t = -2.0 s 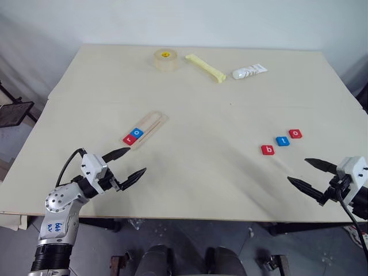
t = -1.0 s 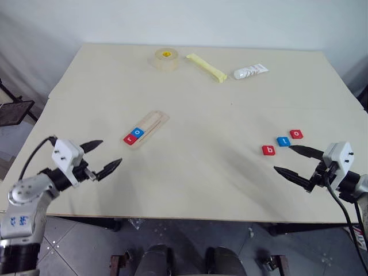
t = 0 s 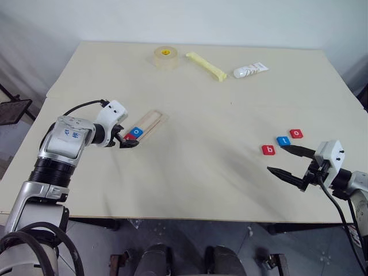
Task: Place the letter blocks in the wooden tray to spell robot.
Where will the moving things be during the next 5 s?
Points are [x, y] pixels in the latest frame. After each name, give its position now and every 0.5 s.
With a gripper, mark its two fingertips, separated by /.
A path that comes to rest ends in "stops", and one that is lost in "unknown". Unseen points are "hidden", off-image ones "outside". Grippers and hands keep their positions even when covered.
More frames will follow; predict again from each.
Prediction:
wooden tray: [144, 131] [144, 131] [147, 129] [158, 131] [208, 137] [224, 164] [229, 171] stops
red letter r block: [129, 140] [130, 139] [132, 138] [141, 138] [186, 140] [200, 161] [205, 168] stops
blue letter o block: [137, 133] [137, 133] [139, 132] [151, 132] [199, 137] [214, 161] [219, 168] stops
left gripper: [124, 128]/[139, 143] [126, 131]/[141, 145] [130, 132]/[143, 145] [137, 132]/[148, 147] [182, 135]/[190, 152] [197, 156]/[202, 174] [202, 162]/[207, 181] [202, 148]/[206, 169] [189, 129]/[194, 154] [177, 134]/[181, 160] [176, 142]/[178, 170]
right gripper: [267, 167]/[281, 147] [267, 167]/[281, 146] [265, 167]/[278, 147] [269, 171]/[279, 148] [278, 183]/[287, 158] [285, 192]/[299, 168] [286, 192]/[301, 170] [286, 190]/[302, 168] [291, 178]/[311, 161] [298, 168]/[321, 157] [301, 172]/[322, 160]

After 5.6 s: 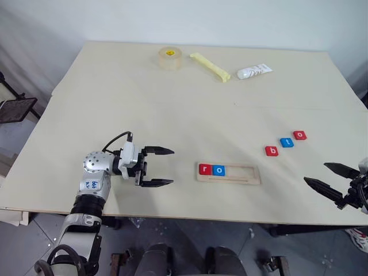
red letter b block: [272, 151] [272, 151] [270, 151] [271, 151] [278, 162] [276, 171] [276, 171] [276, 171] [273, 170] [263, 166] [248, 167]
left gripper: [175, 152]/[174, 181] [177, 154]/[177, 182] [180, 155]/[181, 185] [180, 156]/[180, 185] [178, 159]/[178, 187] [178, 158]/[177, 187] [179, 160]/[179, 189] stops
right gripper: [304, 177]/[324, 164] [273, 150]/[296, 143] [258, 153]/[281, 151] [265, 153]/[278, 152] [271, 163]/[286, 163] [262, 170]/[288, 171] [270, 175]/[286, 164] [276, 179]/[284, 158] [274, 177]/[277, 163] [263, 173]/[265, 160] [248, 173]/[250, 160]

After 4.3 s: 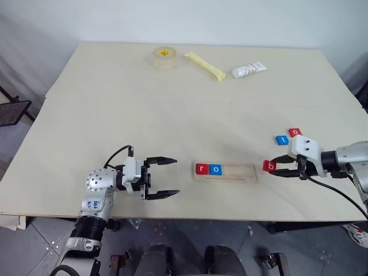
red letter b block: [269, 166] [254, 167] [239, 167] [230, 168] stops
left gripper: [178, 161]/[179, 191] [177, 161]/[180, 191] [177, 161]/[180, 191] [177, 161]/[180, 190] [178, 160]/[181, 189] [179, 160]/[181, 189] [179, 160]/[181, 189] [179, 159]/[182, 189] [176, 157]/[178, 185] stops
right gripper: [269, 172]/[271, 160] [254, 173]/[256, 160] [240, 173]/[241, 160] [232, 174]/[232, 161] [235, 172]/[236, 165] [238, 170]/[239, 168] [235, 170]/[235, 168] [233, 169]/[233, 167] [281, 168]/[296, 158] [318, 167]/[343, 158] [321, 169]/[347, 160]

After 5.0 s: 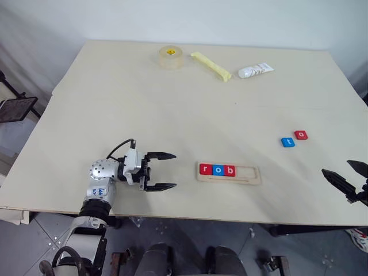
red letter o block: [300, 135] [300, 135] [298, 133] [297, 133] [299, 132] [300, 132] [290, 160] [284, 176] stops
left gripper: [177, 157]/[177, 185] [176, 158]/[176, 186] [174, 163]/[174, 191] [174, 164]/[175, 193] [174, 162]/[177, 191] [176, 158]/[178, 187] [179, 156]/[180, 185] [183, 155]/[182, 184] [182, 156]/[181, 186] [183, 158]/[181, 188] [182, 160]/[182, 190]
right gripper: [321, 169]/[347, 160] [315, 162]/[340, 154] [295, 140]/[318, 134] [289, 134]/[311, 130] [293, 134]/[307, 131] [295, 135]/[307, 132] [284, 162]/[297, 161] [277, 178]/[292, 177] [272, 179]/[296, 178] [278, 187]/[292, 166] [276, 187]/[278, 166]

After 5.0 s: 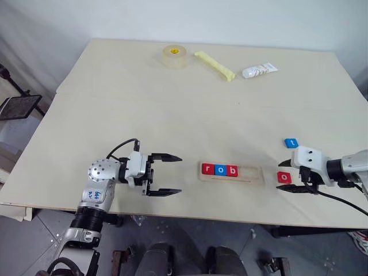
red letter o block: [284, 178] [278, 170] [265, 165] [255, 168] [246, 172] [244, 172] [244, 172] [244, 171] stops
right gripper: [276, 187]/[278, 166] [270, 177]/[272, 162] [257, 171]/[259, 158] [247, 176]/[248, 158] [237, 181]/[238, 158] [246, 187]/[247, 168] [250, 184]/[251, 177] [246, 179]/[246, 177] [247, 179]/[247, 176] [284, 166]/[301, 148] [321, 172]/[343, 160]

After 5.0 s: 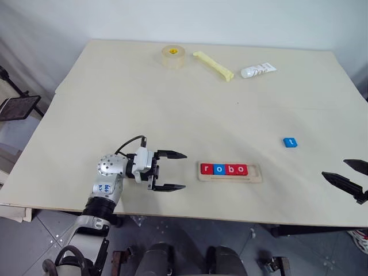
blue letter t block: [292, 143] [292, 143] [292, 143] [292, 144] [292, 145] [285, 162] [286, 177] [287, 178] [287, 178] [286, 176] [282, 170]
right gripper: [321, 172]/[343, 160] [294, 151]/[315, 144] [281, 142]/[301, 138] [281, 143]/[300, 140] [284, 145]/[300, 145] [277, 162]/[293, 162] [279, 176]/[294, 176] [274, 181]/[299, 173] [282, 187]/[291, 166] [284, 184]/[286, 168] [282, 177]/[284, 164]

